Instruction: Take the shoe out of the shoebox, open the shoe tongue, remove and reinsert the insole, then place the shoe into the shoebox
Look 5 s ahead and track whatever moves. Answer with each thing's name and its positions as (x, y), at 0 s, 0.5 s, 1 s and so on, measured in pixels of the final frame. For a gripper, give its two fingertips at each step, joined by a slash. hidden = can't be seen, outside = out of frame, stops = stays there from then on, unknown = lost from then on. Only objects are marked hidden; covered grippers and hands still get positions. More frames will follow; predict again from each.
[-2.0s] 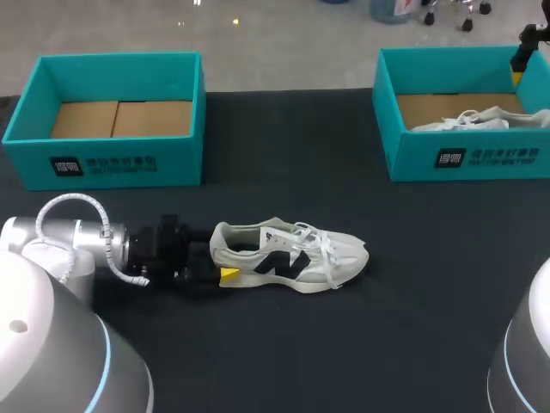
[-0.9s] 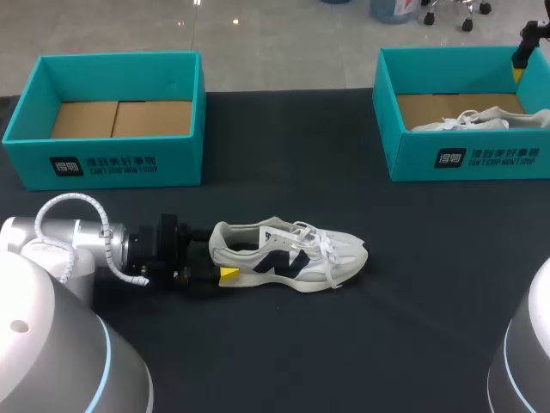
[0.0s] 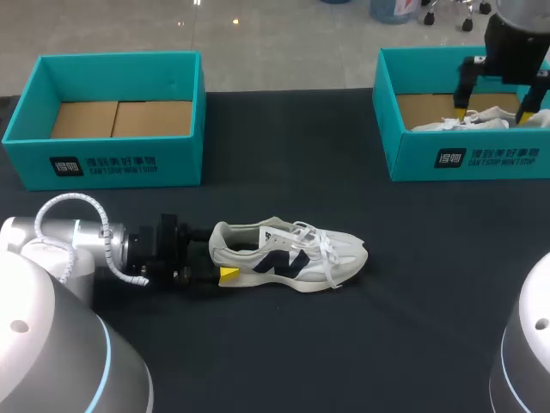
right gripper: (461, 121)/(519, 124) (451, 122)/(510, 127) (394, 146)/(454, 149) (349, 178)/(409, 179) (340, 188)/(399, 189) (327, 202)/(387, 203) (292, 222)/(351, 221) (266, 227)/(323, 225) (256, 239)/(309, 231) (254, 246)/(302, 235) (264, 243)/(309, 233)

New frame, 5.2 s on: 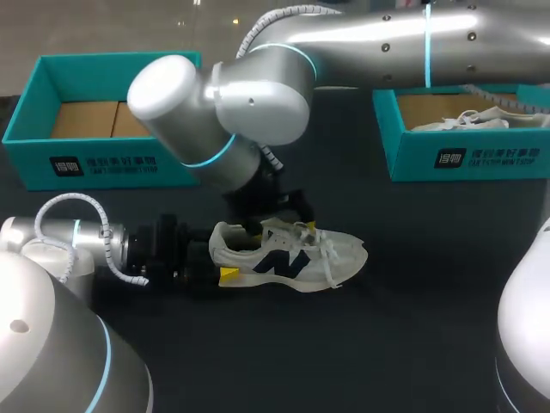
right gripper: (268, 242)/(312, 232) (277, 224)/(303, 224) (305, 224)/(311, 225) (324, 234)/(330, 236) (335, 237)/(346, 242) (311, 212)/(351, 229) (289, 205)/(341, 213) (281, 215)/(328, 204) (275, 228)/(316, 198) (272, 237)/(304, 200) (270, 244)/(291, 208)

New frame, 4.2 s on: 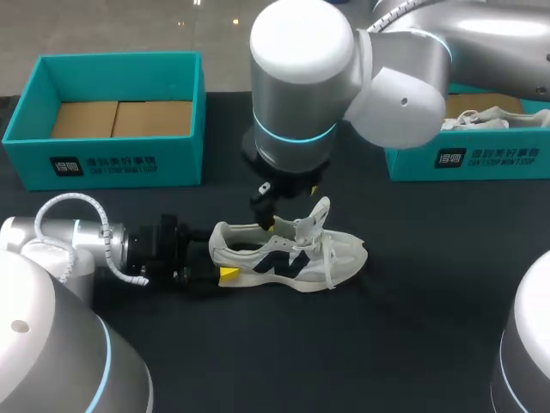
right gripper: (273, 233)/(311, 195) (271, 240)/(299, 203) (269, 247)/(287, 211) (267, 252)/(276, 219) (268, 254)/(274, 226) (267, 261)/(273, 237) (265, 268)/(270, 244) (267, 264)/(272, 243) (271, 257)/(275, 238) (279, 247)/(282, 231) (281, 253)/(284, 236)

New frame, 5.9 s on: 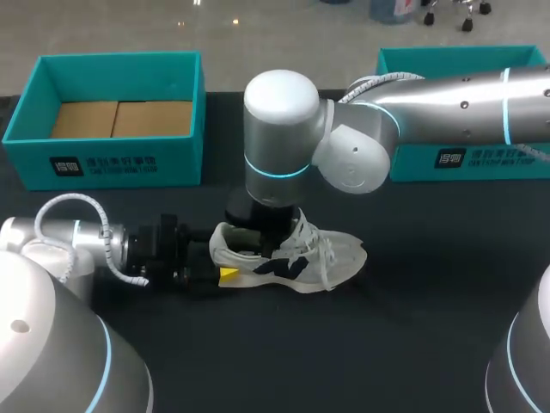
black insole: (288, 260) (288, 262) (288, 262) (287, 262) (288, 258) (289, 251) (287, 247) (274, 242) (259, 238) (254, 237) (252, 236)
right gripper: (272, 268)/(276, 251) (274, 263)/(277, 254) (273, 262)/(276, 255) (272, 260)/(275, 255) (276, 253)/(278, 249) (281, 243)/(283, 238) (277, 234)/(278, 230) (262, 229)/(263, 224) (247, 225)/(247, 219) (244, 227)/(245, 220) (245, 232)/(246, 221)

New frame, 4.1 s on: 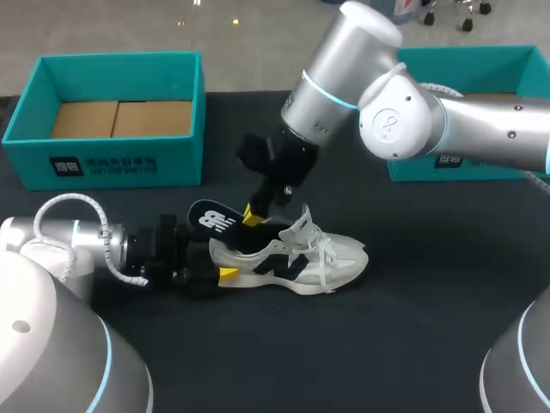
black insole: (256, 237) (254, 237) (251, 236) (246, 225) (235, 198) (224, 170) (224, 170) (227, 147) (247, 102) (292, 86) (305, 84)
right gripper: (244, 224)/(244, 219) (244, 228)/(245, 220) (245, 233)/(247, 221) (240, 225)/(243, 212) (229, 197)/(232, 186) (218, 169)/(221, 160) (218, 169)/(221, 160) (221, 145)/(223, 137) (240, 96)/(242, 90) (285, 80)/(287, 77) (298, 78)/(300, 76)

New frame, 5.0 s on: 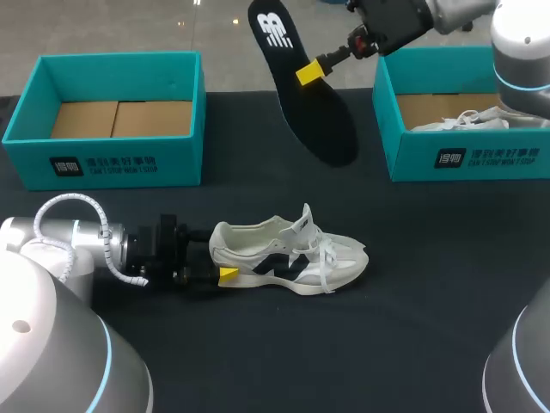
black insole: (305, 84) (324, 86) (343, 87) (358, 98) (366, 119) (372, 128) stops
right gripper: (298, 78)/(300, 76) (317, 79)/(319, 76) (337, 79)/(338, 77) (351, 90)/(353, 88) (359, 112)/(361, 111) (365, 120)/(367, 121) stops

